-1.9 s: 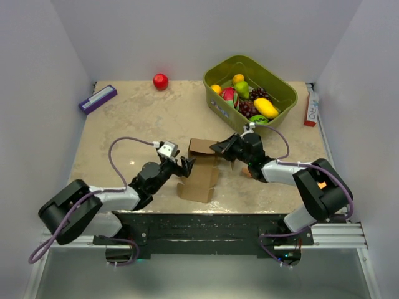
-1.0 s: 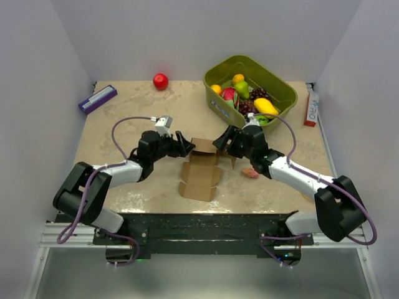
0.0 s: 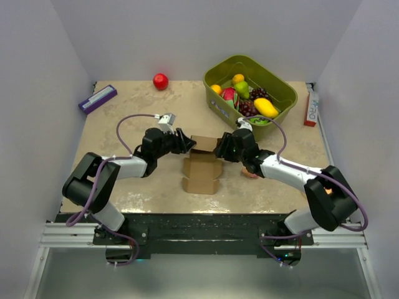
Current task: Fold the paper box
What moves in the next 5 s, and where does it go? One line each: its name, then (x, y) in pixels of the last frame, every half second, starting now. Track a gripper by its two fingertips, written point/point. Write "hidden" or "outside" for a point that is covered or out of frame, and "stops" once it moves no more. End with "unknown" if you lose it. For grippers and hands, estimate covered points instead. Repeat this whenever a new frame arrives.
brown cardboard box: (203, 164) (203, 163) (202, 163) (202, 163) (200, 163) (196, 163) (194, 163) (194, 163) (194, 164) stops
robot's right gripper: (214, 151)/(223, 153) (219, 151)/(223, 152) (223, 151)/(225, 152) (216, 148)/(218, 149) (212, 148)/(214, 148) (211, 156)/(214, 156) (206, 167)/(207, 167) (205, 174)/(206, 174) (206, 177)/(207, 177) (202, 163)/(220, 161) (221, 161)/(236, 160)

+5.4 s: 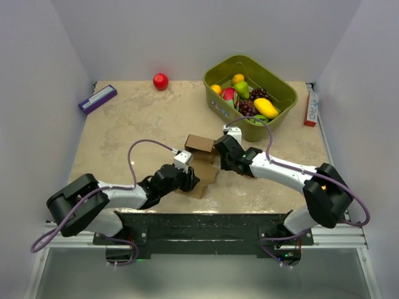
robot's left gripper: (194, 175)/(199, 178) (205, 178)/(209, 181) (209, 179)/(213, 181) (203, 177)/(213, 184) (182, 151)/(198, 158) (168, 140)/(184, 143) (180, 135)/(193, 141) (187, 134)/(194, 140) (189, 134)/(194, 139) stops
robot's right gripper: (224, 163)/(230, 162) (224, 156)/(224, 156) (215, 159)/(215, 159) (207, 155)/(220, 154) (219, 143)/(234, 142) (208, 155)/(221, 150) (205, 152)/(217, 146) (202, 151)/(213, 144) (200, 152)/(209, 145) (199, 152)/(205, 147) (195, 151)/(205, 143)

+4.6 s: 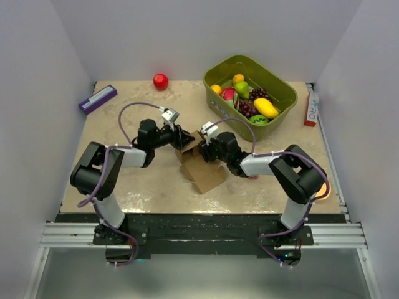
robot's left gripper: (190, 134)/(194, 137) (191, 133)/(195, 137) (191, 133)/(195, 136) (190, 131)/(197, 137) (167, 107)/(183, 113) (169, 140)/(186, 146) (177, 142)/(192, 148) (189, 141)/(192, 142) (187, 141)/(188, 141) (188, 141)/(189, 141) (192, 138)/(193, 138)
robot's right gripper: (199, 151)/(205, 146) (194, 151)/(205, 142) (198, 146)/(201, 144) (201, 143)/(201, 143) (207, 142)/(208, 142) (211, 144)/(211, 144) (213, 144)/(213, 144) (215, 144)/(215, 144) (215, 143)/(216, 143) (217, 144)/(217, 144) (218, 143)/(224, 144)

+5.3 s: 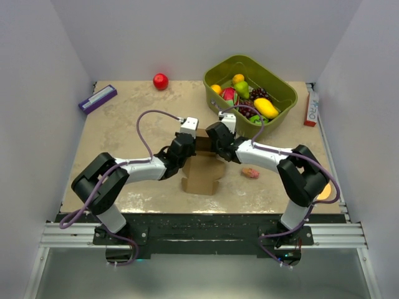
brown cardboard box: (204, 161) (207, 162) (209, 163) (211, 165) (206, 159) (203, 158) (198, 160) (196, 171) (199, 189) (200, 196) (199, 196)
robot's left gripper: (191, 139)/(192, 140) (192, 140)/(194, 140) (183, 132)/(201, 137) (168, 138)/(187, 144) (172, 144)/(189, 150) (166, 133)/(183, 135) (167, 139)/(184, 141) (172, 164)/(186, 168) (166, 170)/(183, 173) (162, 153)/(178, 155) (164, 155)/(180, 157)
robot's right gripper: (216, 145)/(226, 145) (220, 145)/(221, 145) (219, 142)/(219, 142) (215, 153)/(217, 152) (203, 149)/(218, 143) (228, 124)/(247, 124) (218, 175)/(233, 175) (203, 150)/(217, 151) (208, 135)/(224, 136) (235, 184)/(249, 185) (218, 224)/(230, 222)

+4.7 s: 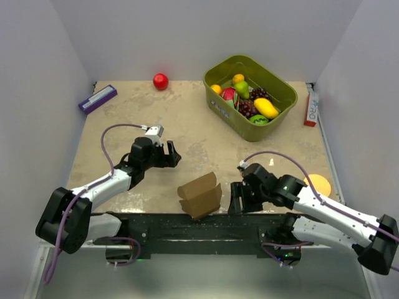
brown cardboard box: (200, 196) (199, 196) (183, 174) (183, 174) (183, 174) (190, 171) (198, 151) (199, 140) stops
robot's left gripper: (164, 155)/(180, 157) (164, 157)/(180, 159) (152, 163)/(169, 163) (150, 166)/(167, 165) (143, 176)/(161, 172) (168, 185)/(182, 186) (173, 187)/(187, 189) (162, 151)/(180, 153) (172, 125)/(190, 132) (182, 121)/(191, 126) (190, 121)/(191, 121)
robot's right gripper: (229, 212)/(241, 211) (211, 214)/(224, 213) (195, 156)/(209, 157) (201, 159)/(218, 158) (198, 203)/(213, 200) (196, 195)/(213, 193) (208, 165)/(224, 164) (217, 141)/(236, 142) (230, 150)/(251, 152) (238, 166)/(259, 169) (242, 167)/(262, 171)

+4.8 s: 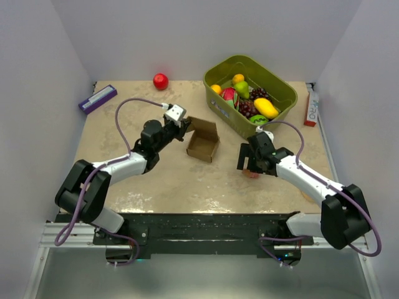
brown cardboard box: (202, 140) (200, 141) (190, 143) (189, 142) (190, 138) (191, 138) (195, 140) (195, 139) (195, 140) (196, 142) (196, 144)
small pink toy food: (251, 173) (251, 173) (251, 173) hidden (228, 157) hidden hidden hidden hidden (198, 154) (198, 154)
robot's left gripper: (189, 120)/(190, 121) (186, 121)/(186, 121) (174, 130)/(174, 130) (173, 131)/(173, 131) (175, 127)/(175, 127) (177, 128)/(177, 128) (179, 127)/(179, 127) (179, 127)/(179, 127) (178, 127)/(178, 127) (180, 126)/(181, 126) (161, 123)/(178, 131)
robot's right gripper: (241, 167)/(261, 170) (241, 169)/(262, 173) (240, 172)/(260, 177) (243, 171)/(258, 175) (220, 156)/(236, 156) (185, 148)/(201, 144) (186, 144)/(201, 139) (191, 153)/(206, 148) (190, 152)/(209, 146) (211, 133)/(229, 129) (211, 138)/(227, 131)

